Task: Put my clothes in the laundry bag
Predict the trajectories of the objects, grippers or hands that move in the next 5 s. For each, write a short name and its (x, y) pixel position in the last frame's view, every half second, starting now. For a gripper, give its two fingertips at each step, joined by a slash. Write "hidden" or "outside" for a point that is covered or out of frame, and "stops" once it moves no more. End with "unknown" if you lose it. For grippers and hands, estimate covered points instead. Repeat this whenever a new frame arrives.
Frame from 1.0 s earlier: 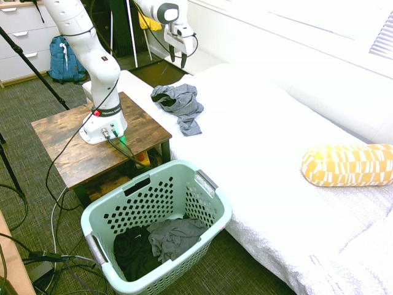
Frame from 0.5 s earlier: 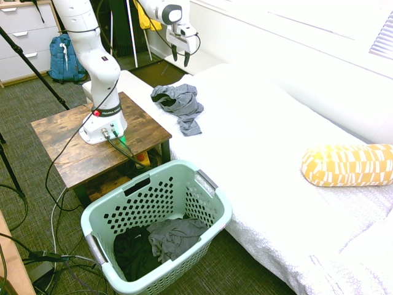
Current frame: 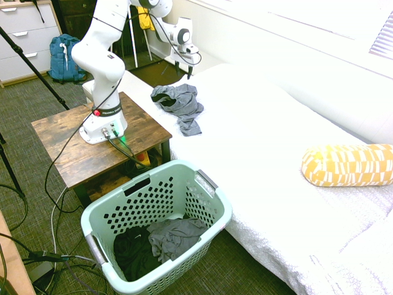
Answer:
gray shirt: (180, 106) (180, 106) (179, 107) (178, 107) (178, 108) (178, 106) (194, 94) (208, 83) (188, 87) (174, 151) (181, 216)
robot gripper: (177, 74)/(189, 79) (177, 89)/(189, 92) (174, 95)/(186, 96) (173, 99)/(182, 100) (177, 99)/(180, 100) (181, 90)/(183, 90) (199, 59)/(202, 59) (215, 27)/(218, 27) (194, 20)/(197, 18) (183, 100)/(186, 99) (195, 157)/(197, 150)

